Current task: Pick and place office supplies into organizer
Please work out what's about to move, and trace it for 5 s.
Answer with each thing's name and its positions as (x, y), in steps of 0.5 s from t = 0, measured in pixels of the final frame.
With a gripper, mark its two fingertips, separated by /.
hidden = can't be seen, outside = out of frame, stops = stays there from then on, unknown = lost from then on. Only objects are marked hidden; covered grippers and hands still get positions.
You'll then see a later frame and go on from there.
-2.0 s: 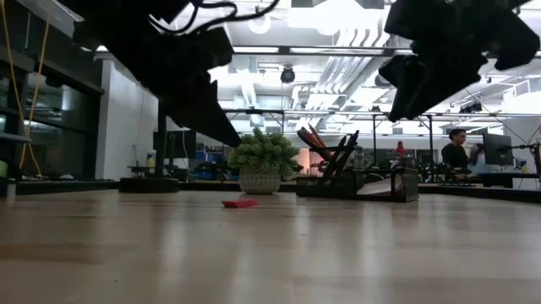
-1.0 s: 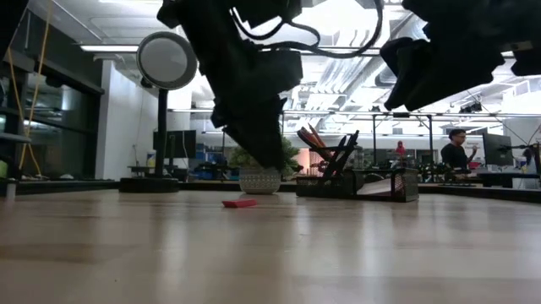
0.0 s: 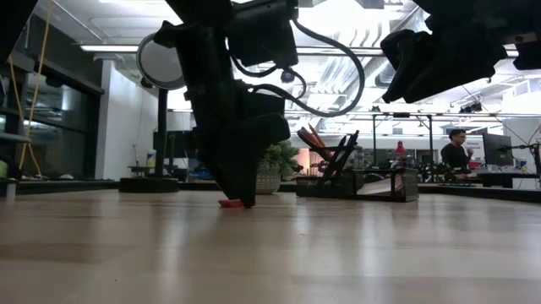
red eraser: (237, 203) (239, 200) (241, 197) (256, 172) (281, 138) (308, 138) (319, 153) (327, 167) (324, 176) (321, 186) (320, 190)
robot's left gripper: (234, 203)/(247, 209) (236, 206)/(244, 210) (239, 206)/(242, 208) (258, 160)/(260, 163) (282, 137)/(282, 140) (313, 130)/(313, 133) (333, 142)/(331, 145) (326, 163)/(324, 167) (328, 159)/(326, 163) (328, 156)/(324, 165) (323, 156)/(317, 168)
robot's right gripper: (403, 101)/(387, 100) (403, 100)/(387, 100) (405, 102)/(389, 102) (407, 105)/(390, 104) (450, 98)/(426, 101) (419, 84)/(411, 85) (419, 89)/(413, 90) (418, 88)/(412, 89) (417, 85)/(410, 86) (416, 83)/(410, 84) (428, 83)/(418, 85)

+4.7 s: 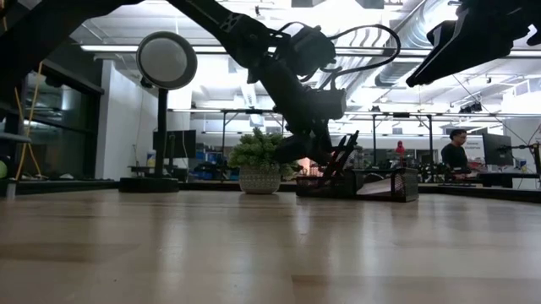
robot's left gripper: (330, 153)/(325, 164) (318, 161)/(311, 171) (322, 147)/(315, 158) (327, 126)/(319, 138) stops
robot's right gripper: (416, 83)/(410, 84) (447, 75)/(433, 79) outside outside outside outside outside outside outside outside outside

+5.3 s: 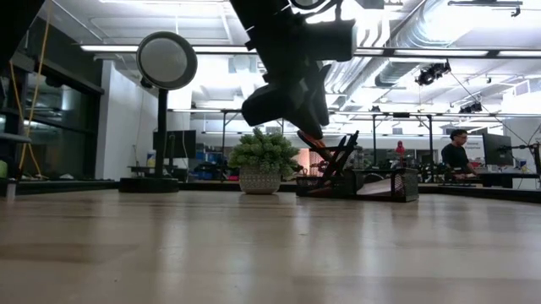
orange pencil: hidden hidden (451, 233) (448, 228) (448, 227) (448, 227) (448, 227) (447, 226) (446, 225) (455, 200) (407, 86)
robot's left gripper: (325, 123)/(319, 136) (308, 130)/(299, 142) (273, 147)/(260, 157) (259, 141)/(245, 152) (226, 125)/(210, 138) (217, 113)/(202, 127) (215, 112)/(200, 127) (216, 111)/(201, 125) (216, 110)/(202, 125) (216, 110)/(201, 125) (209, 107)/(195, 121)
robot's right gripper: outside outside outside outside (443, 142)/(422, 140) (367, 129)/(351, 132) (326, 197)/(314, 191) (327, 215)/(316, 210) (326, 249)/(324, 248) (336, 215)/(335, 214) (316, 80)/(316, 80)

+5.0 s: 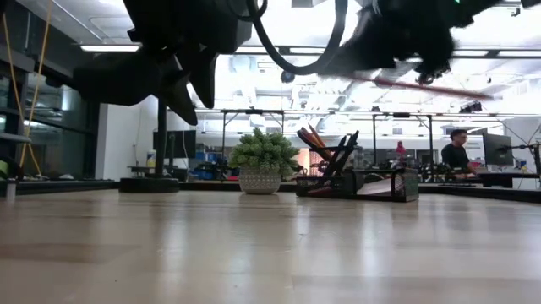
orange pencil: (407, 86) (381, 82) (355, 78) (341, 104) (327, 128) (330, 146) (331, 158) stops
robot's left gripper: (209, 107)/(195, 121) (203, 96)/(189, 112) (206, 88)/(193, 105) (207, 87)/(195, 105) (209, 86)/(198, 103) (210, 85)/(199, 102) (210, 85)/(199, 102) (212, 77)/(202, 95) (250, 88)/(245, 105) (273, 115)/(270, 127) (240, 70)/(239, 71)
robot's right gripper: (316, 80)/(316, 80) (307, 44)/(308, 44) (326, 34)/(326, 34) (301, 60)/(301, 60) (297, 88)/(297, 88) (294, 91)/(296, 92) (293, 86)/(294, 87) (287, 59)/(287, 59) (329, 52)/(329, 52) (373, 86)/(373, 86) (373, 79)/(373, 79)

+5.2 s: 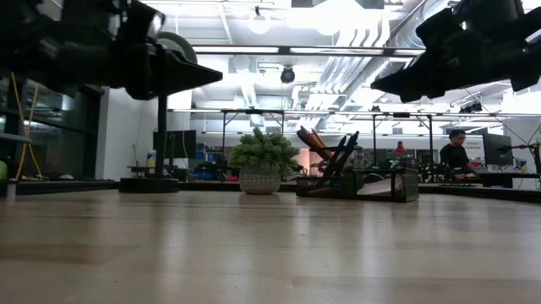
robot's left gripper: (224, 78)/(222, 79) (185, 77)/(183, 77) (173, 62)/(170, 62) (156, 66)/(153, 66) (147, 74)/(144, 75) (149, 83)/(146, 85) (151, 91)/(147, 94) stops
robot's right gripper: (371, 84)/(371, 84) (368, 92)/(368, 92) (368, 92)/(368, 92) (367, 92)/(367, 92) (377, 90)/(377, 90) (406, 77)/(406, 77) (420, 55)/(420, 55) (427, 48)/(427, 48) (428, 66)/(428, 66) (423, 81)/(423, 81) (429, 71)/(429, 71)

